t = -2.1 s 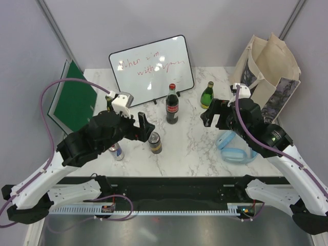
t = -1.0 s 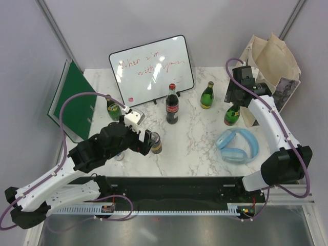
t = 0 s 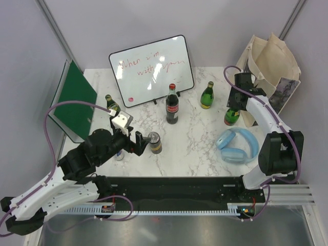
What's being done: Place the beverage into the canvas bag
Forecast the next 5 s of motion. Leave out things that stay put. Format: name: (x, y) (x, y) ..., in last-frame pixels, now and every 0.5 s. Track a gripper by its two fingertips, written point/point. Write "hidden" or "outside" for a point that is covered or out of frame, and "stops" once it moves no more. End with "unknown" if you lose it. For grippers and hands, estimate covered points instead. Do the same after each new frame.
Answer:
green glass bottle with red label: (233, 114) (233, 114) (233, 114) (233, 114) (233, 114) (233, 115) (233, 101) (237, 77) (246, 58) (252, 49) (274, 50)
robot's right gripper: (232, 106)/(242, 109) (232, 104)/(242, 106) (233, 104)/(242, 106) (234, 103)/(243, 105) (235, 103)/(241, 104) (233, 105)/(239, 105) (235, 91)/(241, 91) (240, 57)/(247, 57) (252, 38)/(259, 39) (264, 22)/(271, 23) (289, 22)/(297, 24)

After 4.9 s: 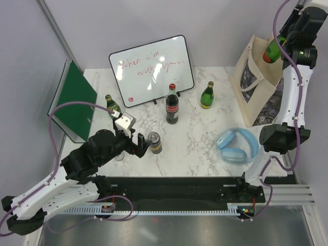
green glass bottle with red label: (275, 49) (264, 60) hidden hidden hidden hidden hidden hidden hidden hidden hidden
robot's right gripper: (289, 21)/(297, 23) (269, 45)/(275, 47) (261, 65)/(266, 66) (257, 68)/(263, 70) (255, 69)/(261, 70) (260, 59)/(269, 62) (268, 40)/(281, 45) (217, 61)/(235, 63) (206, 87)/(220, 87) (206, 87)/(217, 87) (208, 85)/(214, 85)

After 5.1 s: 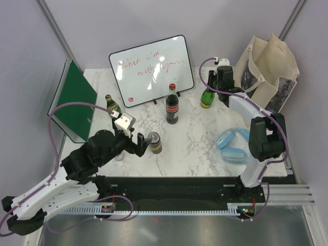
green glass bottle with yellow label: (208, 96) (212, 90) (222, 71) (260, 51) (277, 54) (272, 59) (268, 62) (265, 61) (265, 58) (262, 54) (258, 61)
robot's right gripper: (208, 85)/(214, 85) (211, 86)/(217, 85) (223, 52)/(230, 52) (268, 29)/(276, 30) (290, 26)/(298, 27) (281, 37)/(288, 39) (276, 42)/(283, 44) (273, 41)/(280, 42) (274, 35)/(281, 36) (266, 34)/(273, 34) (256, 51)/(262, 51)

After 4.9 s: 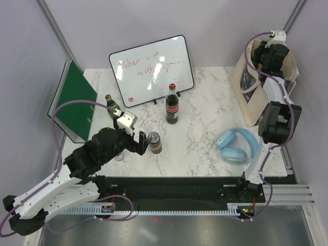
robot's right gripper: (257, 50)/(262, 51) (254, 53)/(259, 54) (250, 58)/(256, 58) (249, 61)/(254, 62) (254, 51)/(264, 52) (270, 33)/(282, 37) (212, 52)/(231, 53) (166, 87)/(182, 81) (164, 92)/(174, 88) stops

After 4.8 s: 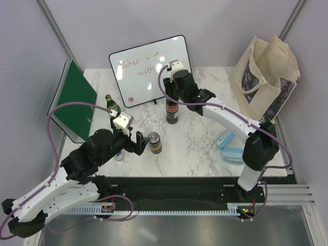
Coca-Cola bottle: (172, 106) (174, 106) (189, 105) (197, 105) (197, 106) (197, 106) (198, 106) (207, 99) (222, 87) (239, 73) (254, 60)
robot's right gripper: (166, 92)/(174, 89) (168, 92)/(175, 89) (187, 90)/(193, 88) (194, 91)/(200, 90) (193, 88)/(203, 85) (194, 92)/(204, 90) (195, 91)/(202, 90) (205, 86)/(211, 84) (220, 68)/(227, 67) (242, 49)/(249, 49) (264, 33)/(271, 34)

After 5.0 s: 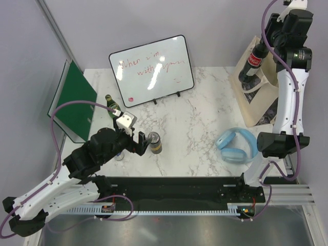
Coca-Cola bottle: (254, 59) (256, 47) (271, 38) (277, 40) (280, 57) (277, 73) (274, 77) hidden hidden hidden hidden
robot's right gripper: (265, 32)/(272, 33) (271, 17)/(279, 18) (294, 4)/(302, 6) outside/(315, 0) (304, 23)/(312, 25) (293, 45)/(301, 47) (285, 55)/(292, 56) (272, 66)/(278, 67) (269, 68)/(275, 69) stops

